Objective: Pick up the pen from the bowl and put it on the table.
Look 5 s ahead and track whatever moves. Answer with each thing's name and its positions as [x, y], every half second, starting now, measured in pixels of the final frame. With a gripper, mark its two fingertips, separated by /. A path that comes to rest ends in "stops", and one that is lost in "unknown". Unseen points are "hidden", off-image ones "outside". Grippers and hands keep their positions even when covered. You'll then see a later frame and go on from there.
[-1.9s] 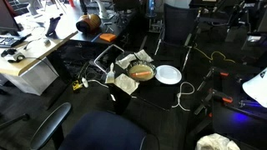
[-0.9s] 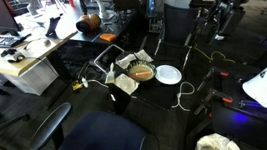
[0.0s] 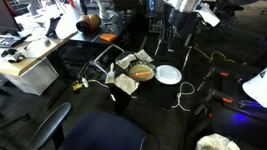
gripper: [166, 42]/[167, 54] [165, 42]/[167, 53] [158, 44]/[160, 56] [151, 52]/[153, 63] [145, 60]/[147, 71] [142, 63]/[144, 73] [140, 66]/[143, 76] [139, 66]/[141, 75] [139, 67]/[141, 76] [138, 71]/[140, 76] [138, 72]/[139, 74]

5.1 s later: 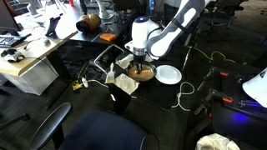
orange marker pen: [140, 72] [140, 63] [147, 63] [158, 71] [162, 80] [163, 82] [162, 89] [162, 94] [161, 96] stops
gripper: [138, 71]/[138, 73] [137, 63]/[137, 65] [144, 62]/[144, 64] [154, 70]/[154, 72] [159, 79]/[159, 82] [159, 82]/[160, 84] [159, 89]/[160, 91] [158, 93]/[159, 96] [156, 93]/[159, 99] [152, 86]/[157, 98] [150, 80]/[155, 94]

